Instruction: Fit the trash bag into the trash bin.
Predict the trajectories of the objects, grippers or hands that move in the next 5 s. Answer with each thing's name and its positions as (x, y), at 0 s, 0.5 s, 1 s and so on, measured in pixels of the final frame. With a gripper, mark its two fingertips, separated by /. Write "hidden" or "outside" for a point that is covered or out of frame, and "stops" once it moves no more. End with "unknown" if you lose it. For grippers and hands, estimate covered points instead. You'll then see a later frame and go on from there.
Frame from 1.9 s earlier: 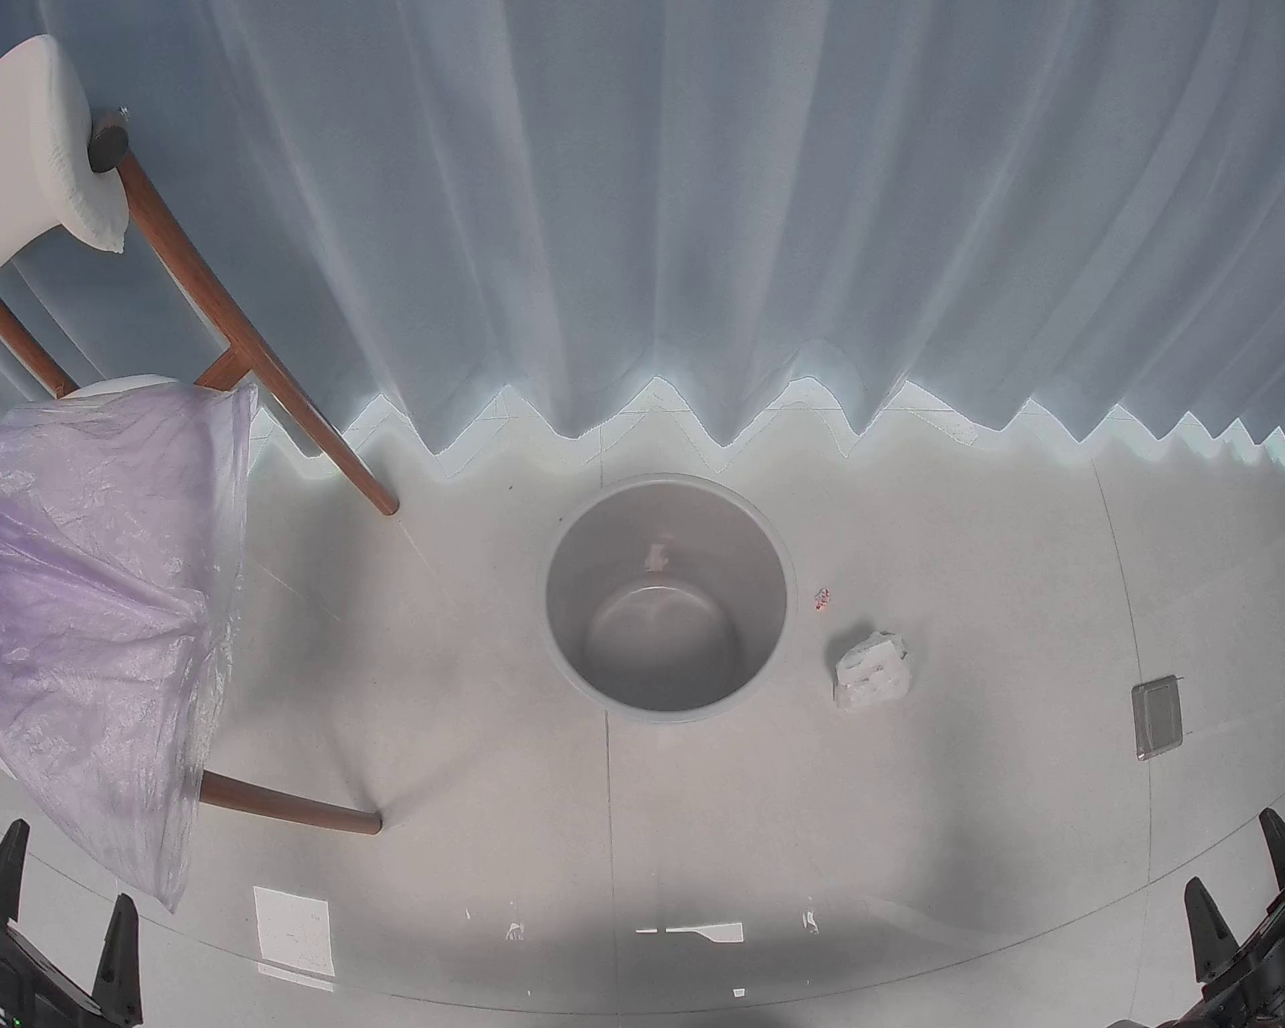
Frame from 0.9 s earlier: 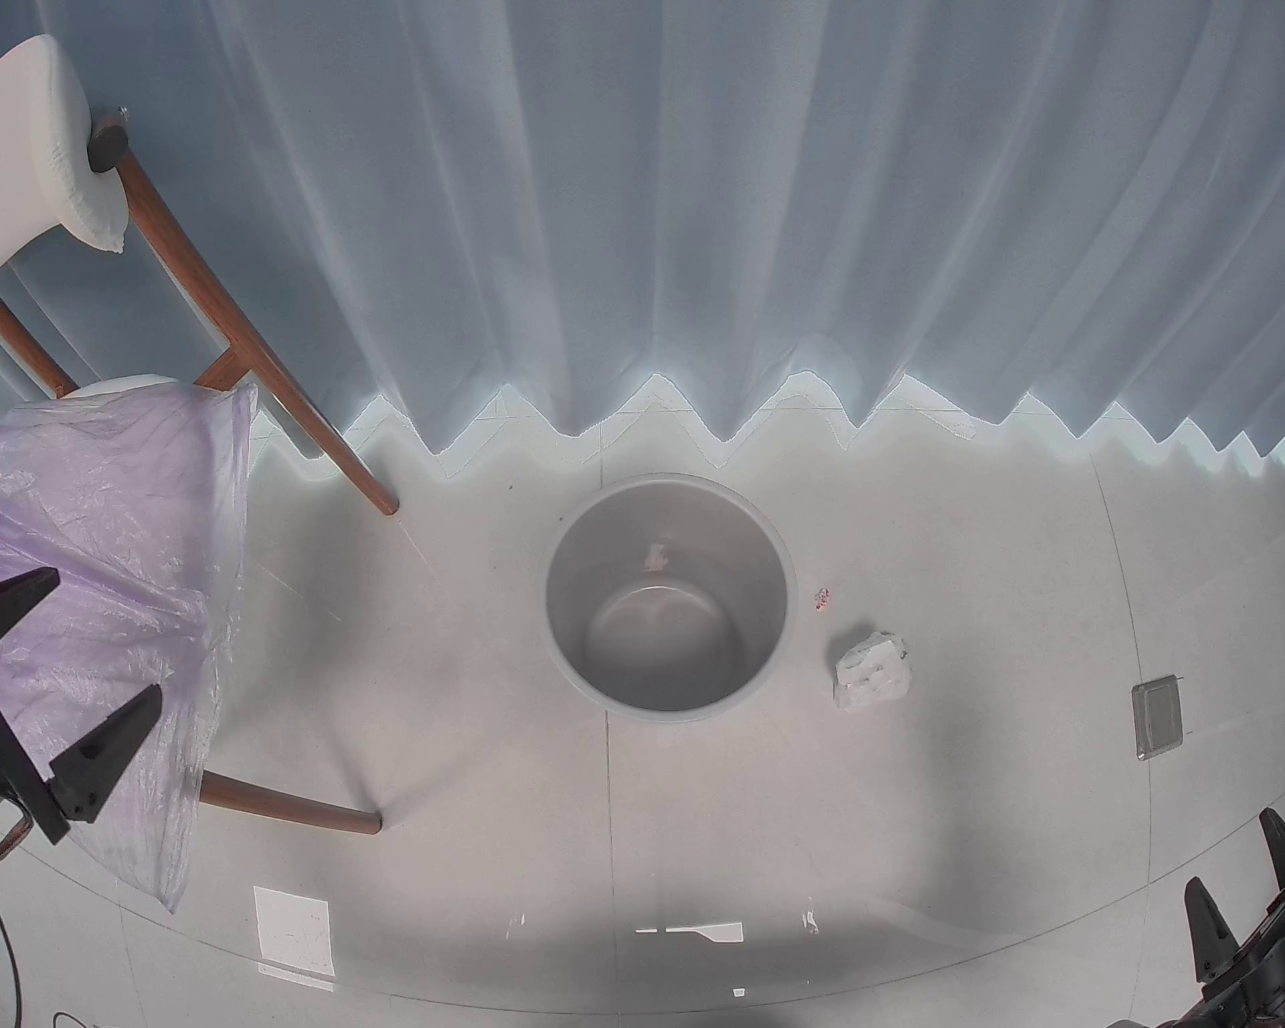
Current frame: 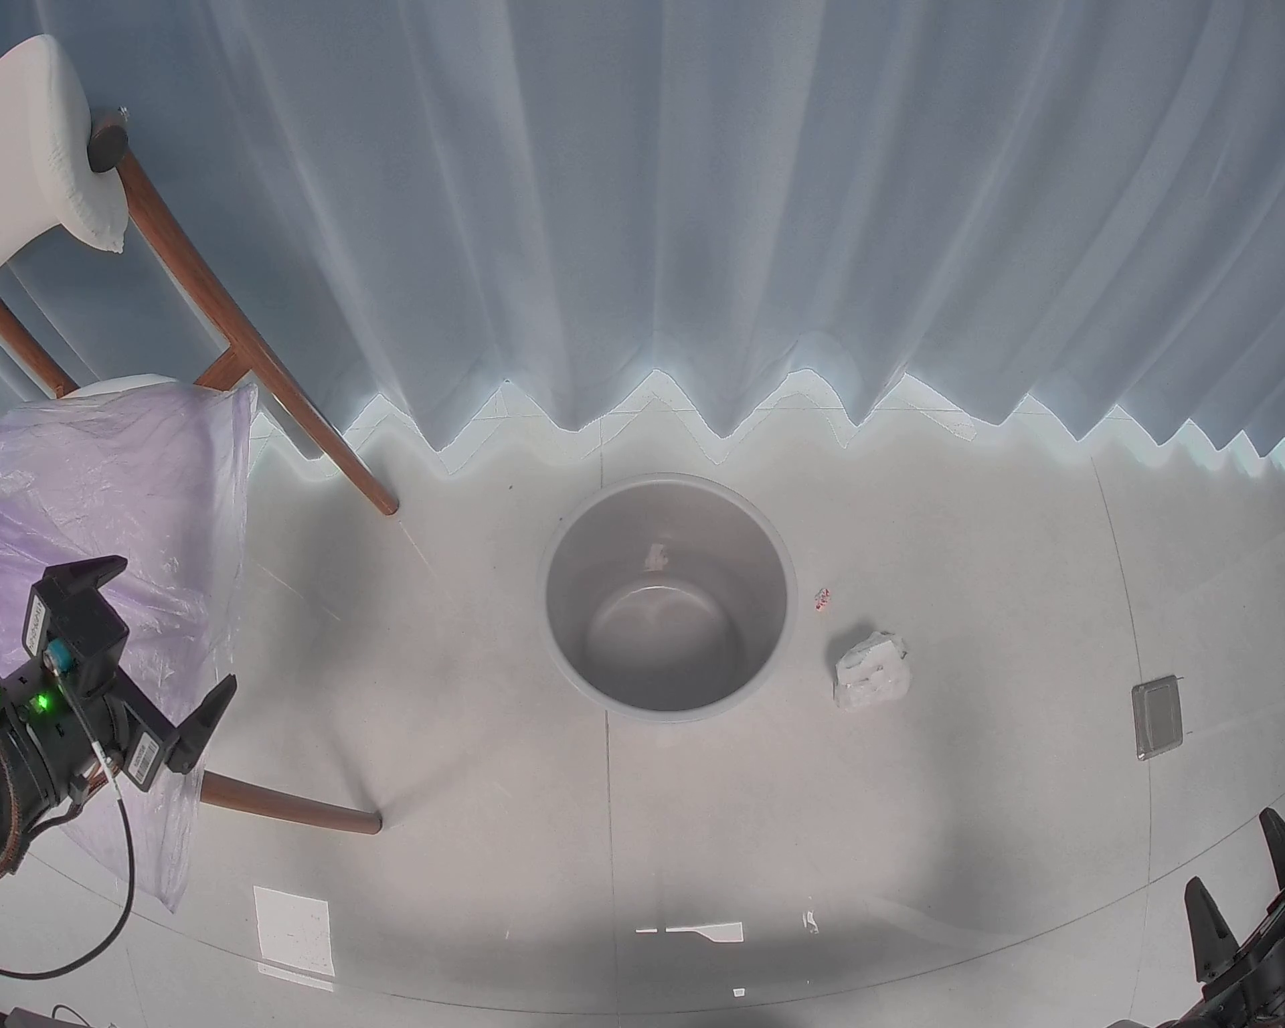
purple translucent trash bag: (104, 602) (104, 602) (104, 602) (103, 597) (101, 591) (111, 593) (157, 586) (231, 512) (317, 438) (444, 482) (572, 506)
robot's left gripper: (127, 569)/(229, 681) (135, 600)/(233, 704) (155, 570)/(255, 662) (156, 558)/(242, 640) (180, 592)/(185, 597) (174, 613)/(179, 617) (224, 572)/(230, 576) (285, 367)/(285, 368) (398, 307)/(394, 300) (478, 362)/(481, 361) (533, 323)/(537, 324)

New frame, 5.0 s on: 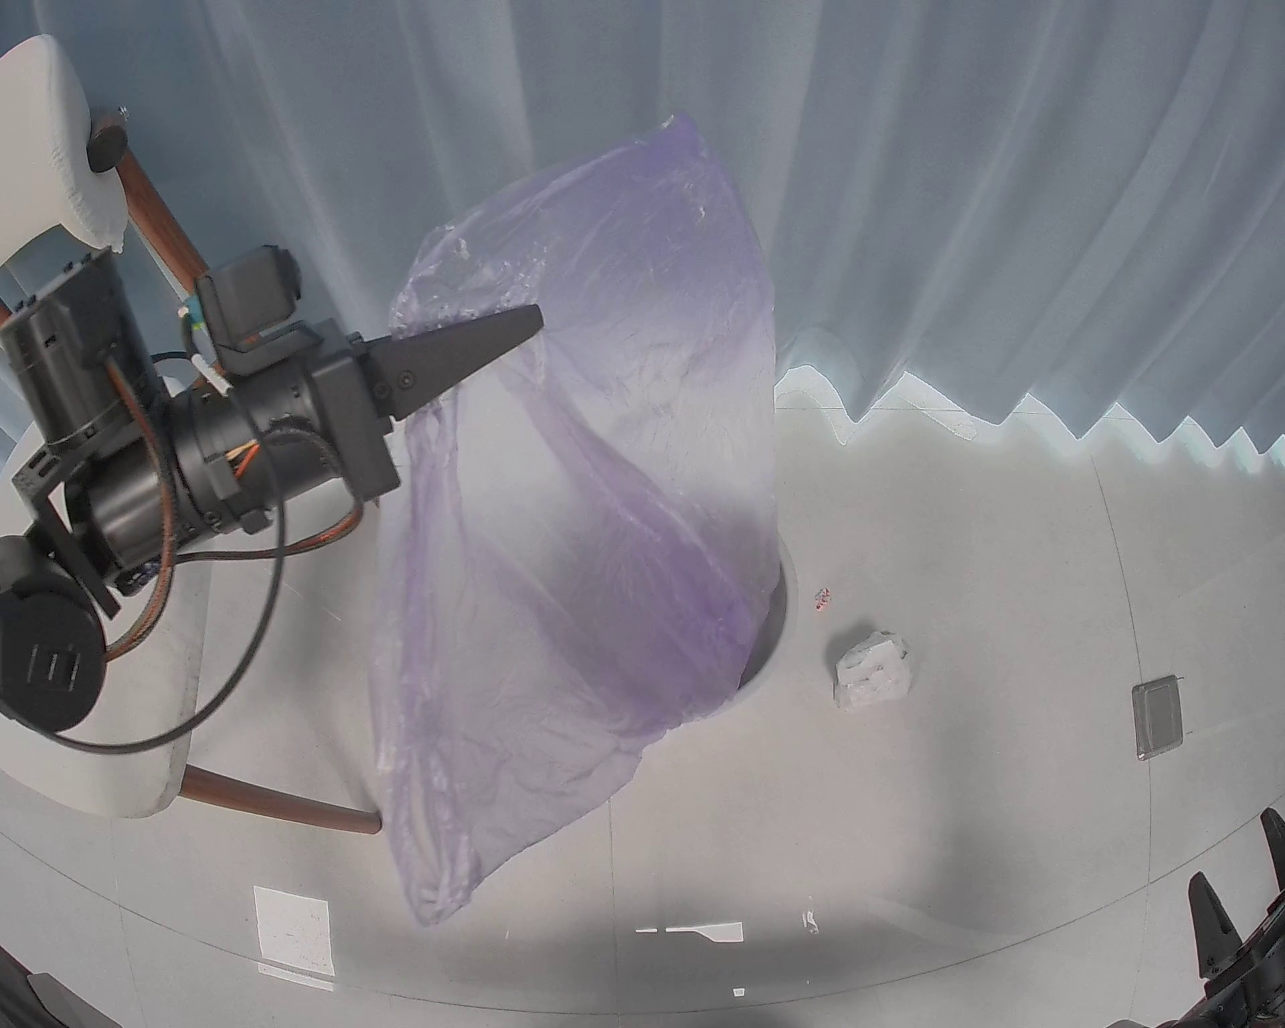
purple translucent trash bag: (572, 506) (566, 498) (600, 610) (675, 668) (680, 725) (661, 725) (656, 721) (661, 724) (666, 728) (672, 730) (677, 731)
gray round trash bin: (667, 596) (667, 610) (668, 681) (669, 698) stops
robot's left gripper: (533, 323)/(537, 324) (559, 374)/(563, 375) (624, 513)/(629, 516) (680, 760)/(685, 766) (561, 858)/(565, 865) (639, 623)/(645, 627) (697, 676)/(704, 680) (676, 683)/(683, 687) (678, 675)/(684, 679) (686, 687)/(692, 692) (691, 706)/(697, 711)
robot's right gripper: (1194, 883)/(1259, 821) (1193, 883)/(1259, 821) (1193, 884)/(1259, 822) (1194, 882)/(1260, 821) (1194, 883)/(1259, 821) (1193, 883)/(1259, 822) (1212, 875)/(1275, 800) (1150, 866)/(1180, 807) (985, 772)/(1027, 764) (853, 639)/(925, 664) (807, 592)/(892, 622)

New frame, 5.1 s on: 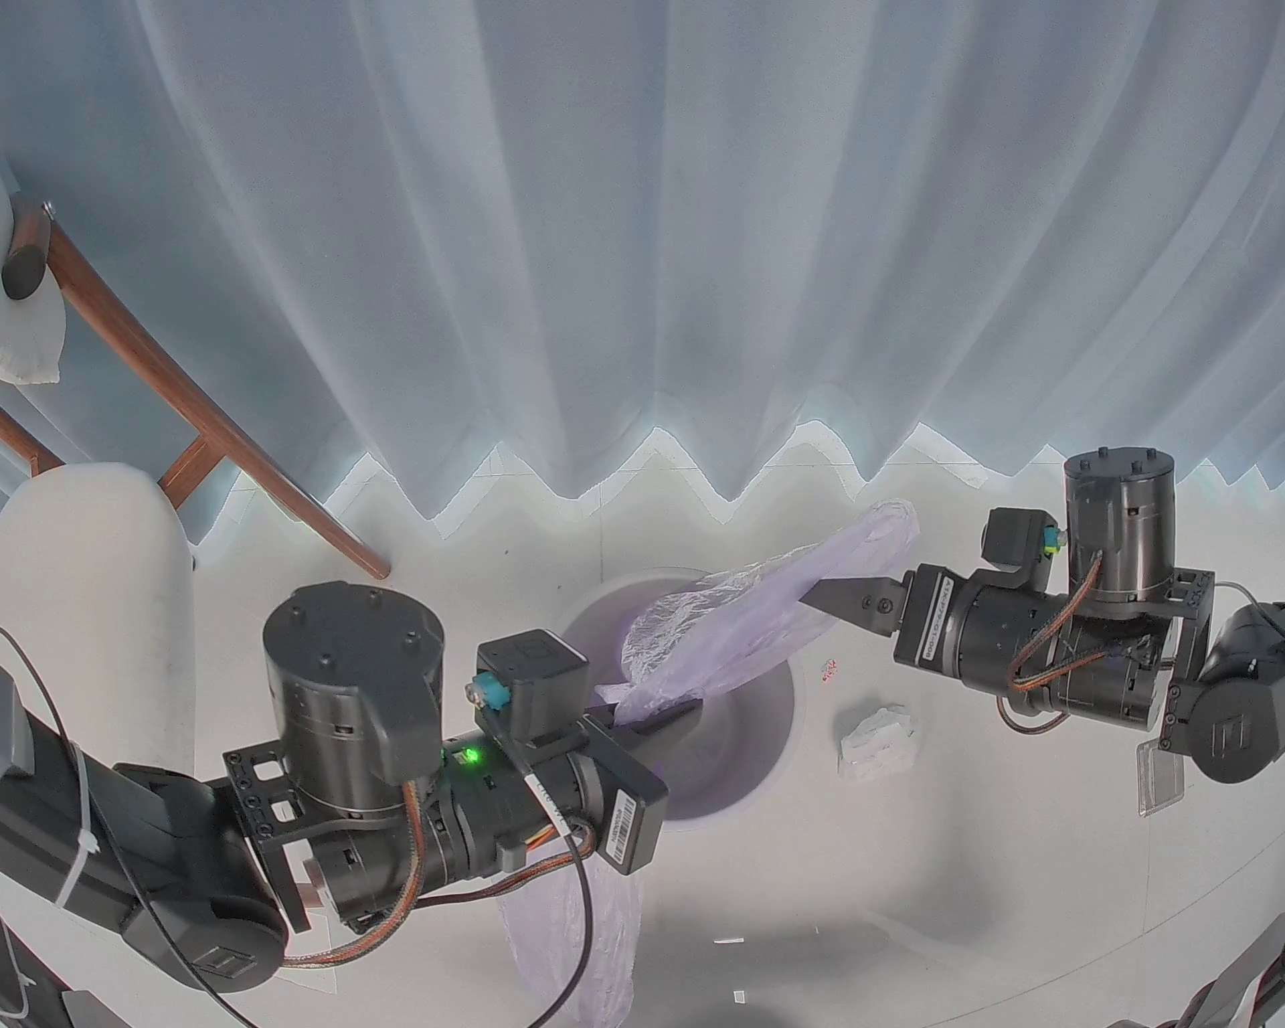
purple translucent trash bag: (679, 731) (683, 737) (687, 737) (687, 737) (683, 741) (669, 727) (689, 679) (699, 612) (709, 627) (714, 654) (692, 684)
robot's left gripper: (689, 707)/(696, 712) (689, 710)/(696, 714) (661, 720)/(705, 752) (545, 730)/(666, 826) (500, 738)/(619, 831) (548, 771)/(553, 775) (593, 682)/(599, 684) (640, 591)/(645, 589) (722, 591)/(727, 588) (656, 618)/(661, 615) (622, 643)/(626, 640)
robot's right gripper: (802, 601)/(888, 630) (830, 647)/(835, 648) (847, 626)/(853, 625) (870, 634)/(875, 634) (872, 633)/(877, 633) (867, 640)/(871, 639) (894, 627)/(898, 626) (894, 596)/(897, 595) (876, 619)/(879, 618) (883, 671)/(887, 670) (875, 754)/(878, 752)

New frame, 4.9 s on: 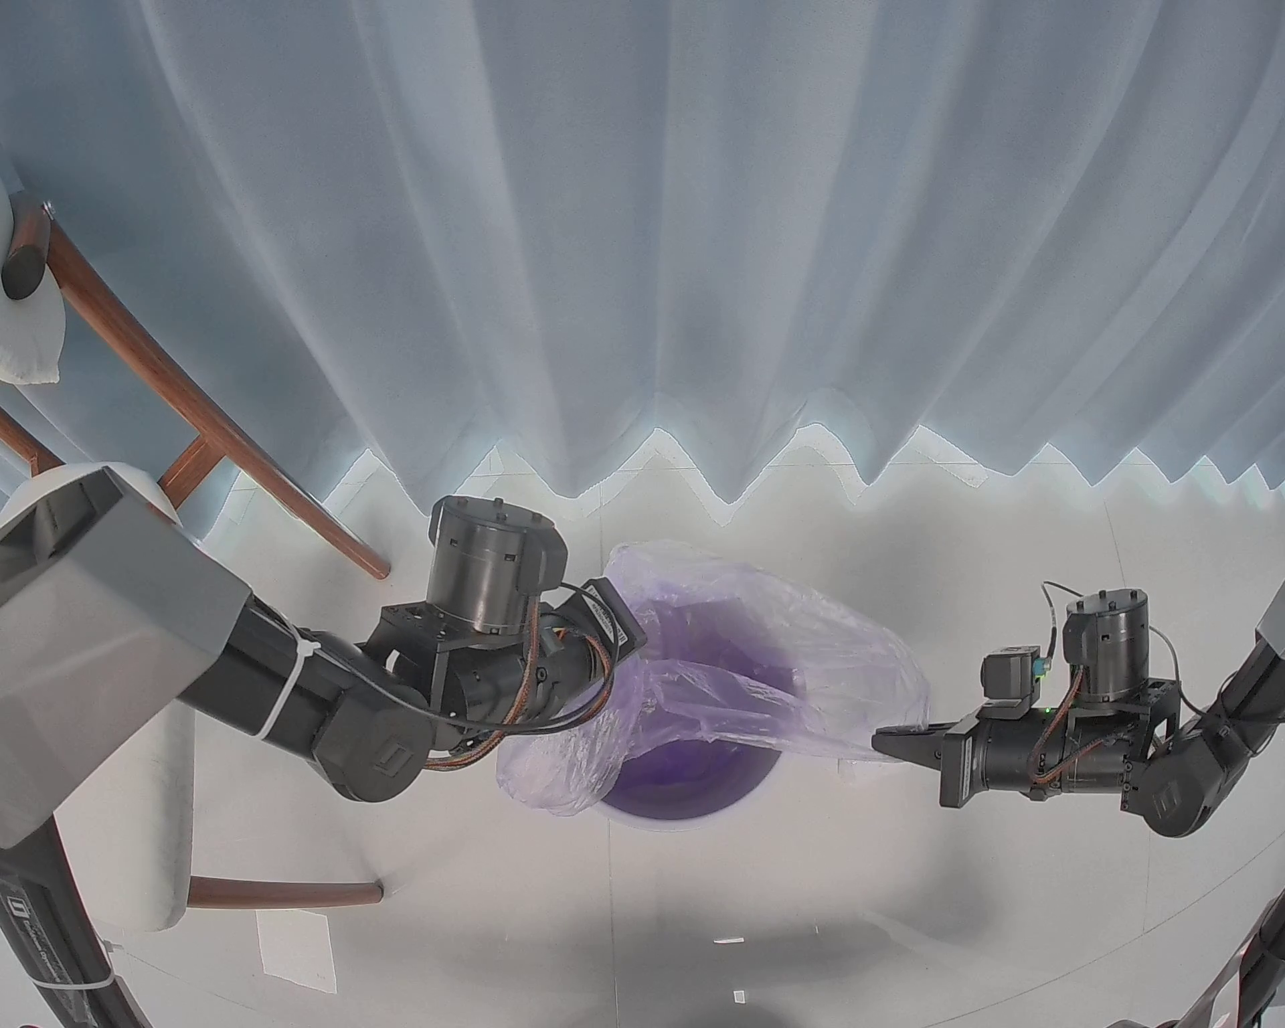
purple translucent trash bag: (697, 683) (675, 690) (669, 701) (669, 693) (668, 687) (669, 685) (676, 673) (669, 659) (679, 652) (674, 655) (663, 663)
robot's left gripper: (627, 638)/(631, 634) (598, 617)/(602, 614) (563, 594)/(567, 590) (584, 597)/(588, 593) (596, 598)/(601, 595) (591, 608)/(595, 605) (569, 601)/(573, 598) (540, 583)/(544, 580) (546, 586)/(550, 584) (545, 586)/(549, 583) (541, 574)/(545, 571)
robot's right gripper: (877, 748)/(880, 746) (861, 766)/(864, 763) (864, 804)/(869, 802) (841, 827)/(905, 774) (811, 703)/(884, 649) (779, 662)/(820, 636) (775, 575)/(779, 574) (773, 548)/(777, 547) (786, 494)/(856, 511) (767, 661)/(853, 677) (643, 741)/(749, 760)

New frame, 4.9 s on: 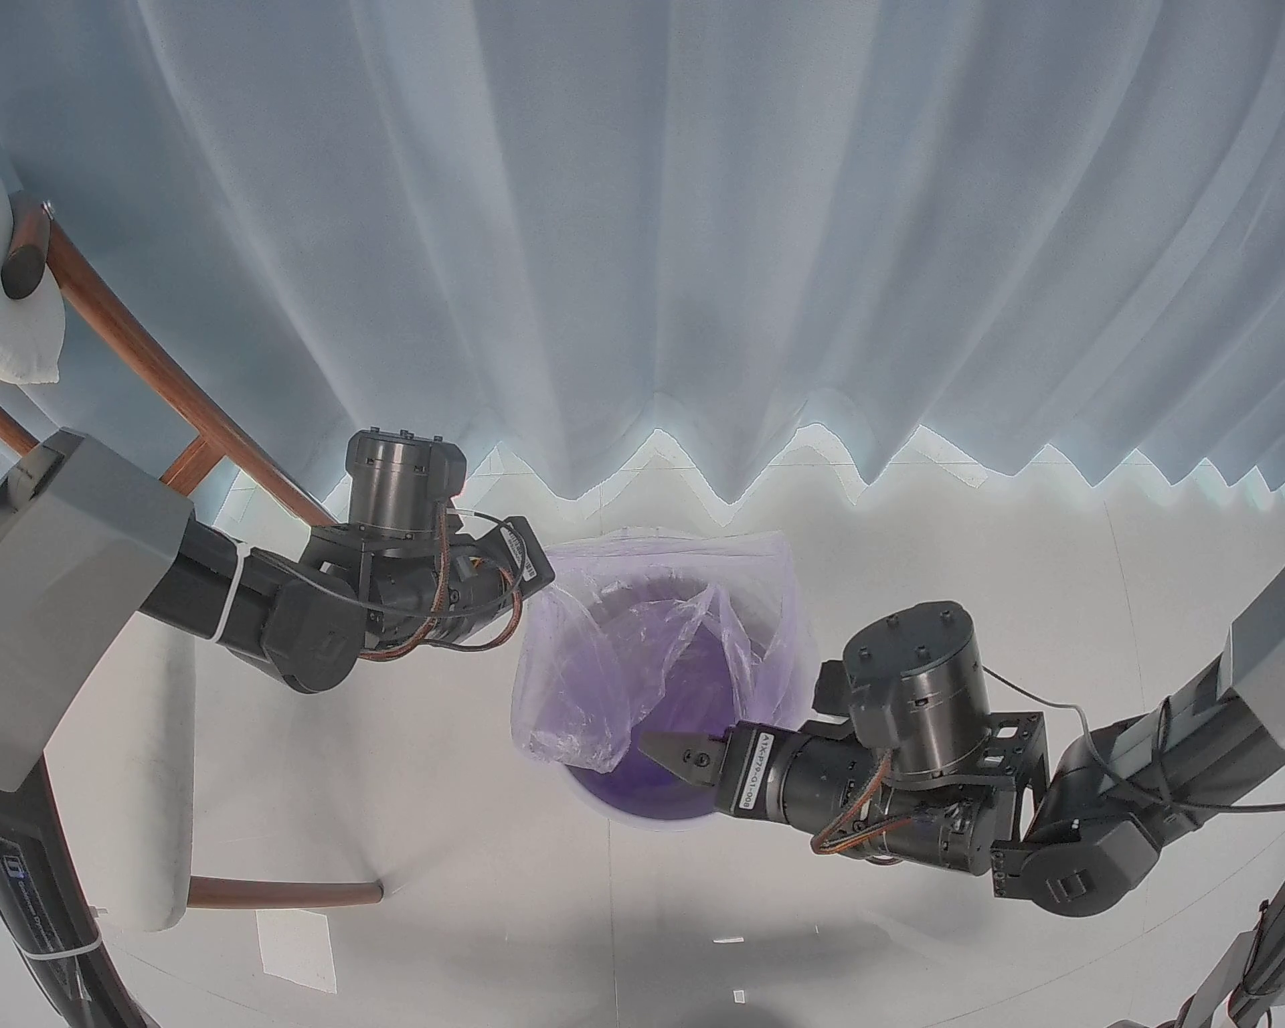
purple translucent trash bag: (663, 665) (665, 656) (667, 653) (663, 657) (659, 657) (662, 667) (666, 677) (659, 686) (635, 693) (611, 701) (616, 699)
robot's left gripper: (542, 577)/(546, 574) (539, 564)/(543, 561) (538, 566)/(542, 563) (535, 563)/(539, 560) (532, 568)/(536, 565) (525, 568)/(529, 565) (519, 591)/(523, 590) (503, 646)/(507, 646) (466, 655)/(470, 655) (474, 678)/(478, 678) (498, 687)/(502, 687)
robot's right gripper: (646, 748)/(751, 768) (741, 678)/(843, 684) (594, 750)/(720, 770) (568, 675)/(680, 720) (618, 616)/(713, 669) (661, 679)/(667, 682) (737, 750)/(743, 752) (678, 865)/(685, 865) (659, 918)/(665, 918) (659, 933)/(665, 933) (697, 924)/(703, 923)

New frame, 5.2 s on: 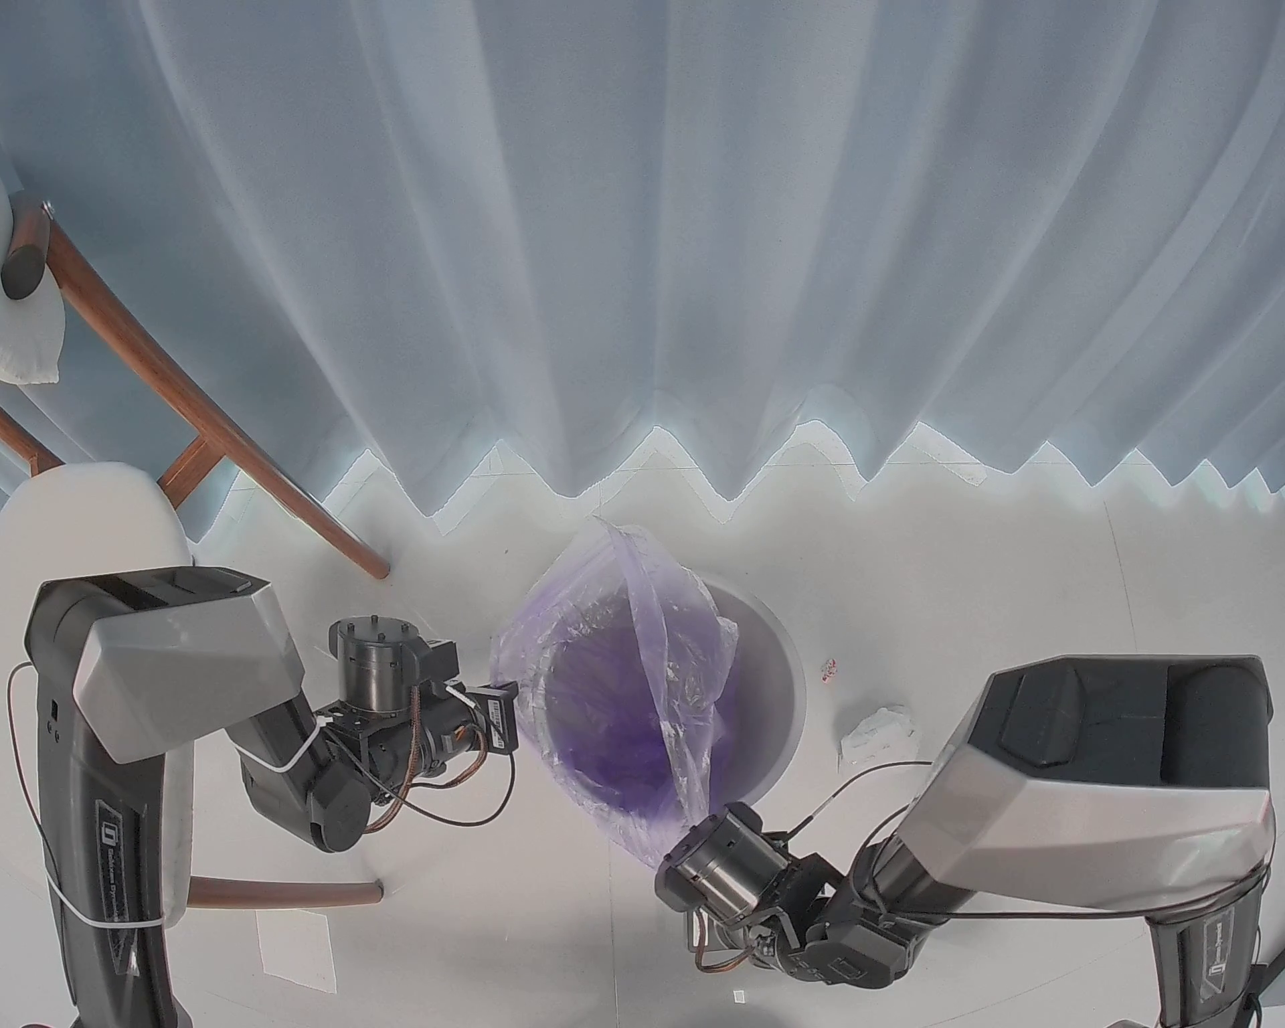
purple translucent trash bag: (620, 697) (624, 701) (638, 701) (652, 702) (661, 703) (661, 704) (662, 705) (688, 730) (690, 726) (683, 712) (677, 699)
gray round trash bin: (673, 701) (673, 701) (683, 704) (694, 707) (701, 709) (701, 709) (701, 709) (714, 733) (703, 721) (686, 698) (669, 675)
robot's left gripper: (509, 689)/(513, 689) (497, 688)/(529, 692) (467, 687)/(548, 700) (457, 668)/(536, 679) (517, 705)/(600, 720) (559, 699)/(643, 696) (572, 723)/(656, 721) (610, 721)/(622, 720) (599, 704)/(611, 703) (585, 683)/(597, 682) (537, 644)/(549, 642)
robot's right gripper: (725, 910)/(731, 909) (713, 892)/(793, 889) (694, 946)/(803, 920) (688, 809)/(798, 806) (722, 745)/(827, 756) (721, 747)/(825, 757) (719, 754)/(823, 764) (704, 736)/(809, 744) (738, 739)/(843, 744) (803, 737)/(810, 737) (848, 721)/(854, 721)

